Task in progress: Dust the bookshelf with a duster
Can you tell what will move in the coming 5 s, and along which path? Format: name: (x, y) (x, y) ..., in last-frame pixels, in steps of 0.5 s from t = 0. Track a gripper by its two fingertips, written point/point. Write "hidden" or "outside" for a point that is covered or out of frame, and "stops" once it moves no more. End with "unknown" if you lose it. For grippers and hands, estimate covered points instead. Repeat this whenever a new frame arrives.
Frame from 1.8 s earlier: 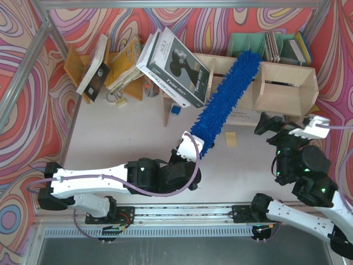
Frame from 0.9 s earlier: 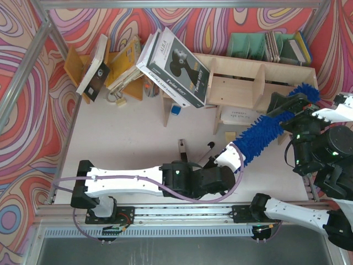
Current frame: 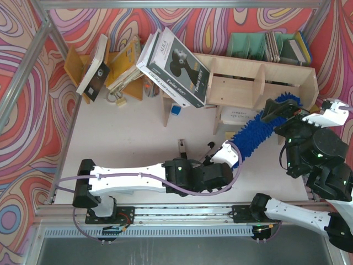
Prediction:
blue microfiber duster: (259, 133) (265, 126) (257, 120) (260, 121) (268, 123) (278, 108) (266, 120) (272, 115) (267, 102) (262, 115) (264, 131)
robot's left gripper: (211, 173)/(215, 177) (227, 169)/(233, 173) (221, 167)/(227, 171) (226, 169)/(232, 173) (231, 168)/(237, 172) (233, 159)/(239, 163) (225, 167)/(230, 171) (227, 163)/(232, 167) (222, 156)/(228, 160) (220, 165)/(225, 169) (217, 171)/(221, 176)
robot's right gripper: (269, 100)/(293, 110) (271, 100)/(293, 111) (275, 101)/(297, 112) (279, 101)/(299, 114) (279, 101)/(299, 114) (279, 102)/(300, 114) (283, 103)/(303, 116) stops

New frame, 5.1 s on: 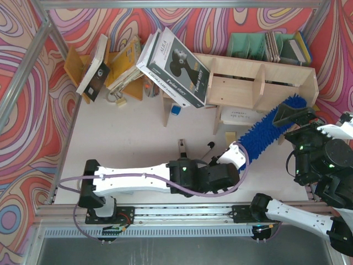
blue microfiber duster: (264, 135) (271, 134) (278, 133) (282, 133) (277, 136) (277, 136) (277, 136) (278, 136) (273, 140) (268, 144) (267, 143)
robot's left gripper: (217, 175)/(221, 180) (207, 179)/(210, 184) (218, 168)/(221, 174) (224, 161)/(227, 167) (223, 160)/(226, 166) (222, 161)/(225, 167) (223, 161)/(226, 166) (224, 162)/(227, 167) (222, 164)/(225, 169) (218, 168)/(221, 173) (214, 170)/(217, 175)
robot's right gripper: (282, 105)/(301, 118) (281, 105)/(301, 118) (278, 103)/(300, 117) (269, 104)/(294, 115) (251, 98)/(280, 102) (239, 88)/(266, 92) (264, 74)/(290, 83) (268, 93)/(294, 100) (270, 97)/(296, 105) (274, 99)/(299, 108) (273, 99)/(299, 108)

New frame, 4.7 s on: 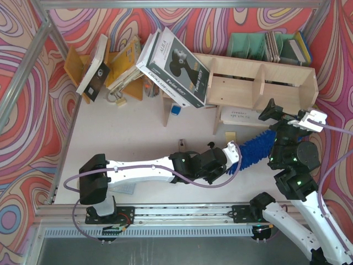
blue microfiber duster: (266, 145) (267, 142) (262, 150) (253, 156) (246, 150) (231, 143) (210, 142) (198, 143) (202, 139) (220, 128) (231, 120)
robot's left gripper: (217, 170)/(220, 175) (215, 168)/(218, 173) (212, 173)/(215, 178) (206, 178)/(209, 182) (203, 170)/(206, 175) (181, 174)/(184, 179) (161, 178)/(165, 182) (149, 180)/(153, 184) (162, 180)/(166, 183) (183, 169)/(188, 173) (199, 162)/(204, 165)
robot's right gripper: (273, 99)/(298, 108) (274, 99)/(300, 108) (277, 99)/(303, 109) (277, 99)/(302, 109) (276, 99)/(301, 109) (274, 99)/(299, 108) (272, 98)/(297, 107) (272, 98)/(297, 107) (272, 98)/(297, 107) (267, 103)/(290, 112) (258, 114)/(280, 123)

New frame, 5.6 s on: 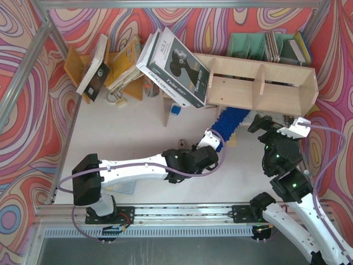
blue microfiber duster: (233, 116) (249, 129) (240, 125) (238, 124) (242, 131) (231, 129) (216, 125) (224, 119) (223, 124) stops
robot's left gripper: (198, 160)/(202, 164) (207, 167)/(211, 171) (201, 166)/(205, 170) (197, 163)/(201, 167) (202, 169)/(206, 174) (190, 162)/(194, 166) (187, 164)/(192, 167) (200, 166)/(206, 168) (205, 169)/(211, 170) stops

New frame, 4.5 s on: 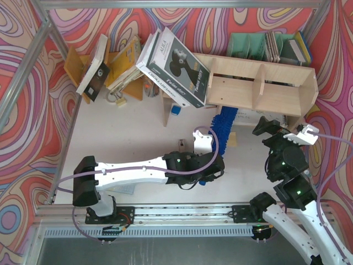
blue microfiber duster: (223, 123) (222, 125) (222, 126) (222, 125) (240, 126) (256, 132) (260, 137) (258, 139) (256, 141) (256, 141) (253, 147)
robot's left gripper: (207, 172)/(213, 173) (204, 171)/(210, 172) (203, 170)/(209, 171) (202, 168)/(208, 169) (215, 167)/(221, 170) (224, 172)/(229, 176) (217, 174)/(221, 178) (216, 168)/(220, 172) (214, 173)/(218, 177) (212, 173)/(216, 178) (205, 178)/(209, 183)
robot's right gripper: (263, 117)/(283, 127) (264, 117)/(284, 127) (264, 117)/(284, 127) (264, 117)/(283, 127) (264, 112)/(284, 123) (268, 107)/(289, 119) (268, 109)/(289, 121) (268, 116)/(289, 127) stops

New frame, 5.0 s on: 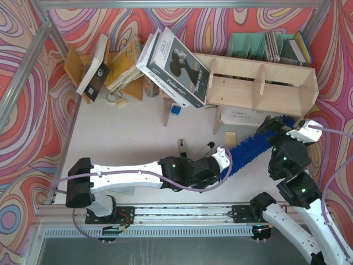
blue microfiber duster: (253, 147) (265, 168) (246, 151) (216, 136) (205, 140) (200, 138) (208, 138) (222, 146) (237, 155) (248, 157) (253, 159)
robot's left gripper: (205, 179)/(209, 184) (207, 189)/(209, 195) (194, 179)/(197, 185) (169, 173)/(174, 178) (161, 176)/(165, 180) (155, 171)/(159, 175) (163, 177)/(167, 181) (169, 178)/(173, 183) (180, 184)/(183, 189) (205, 174)/(207, 179) (205, 176)/(208, 181)

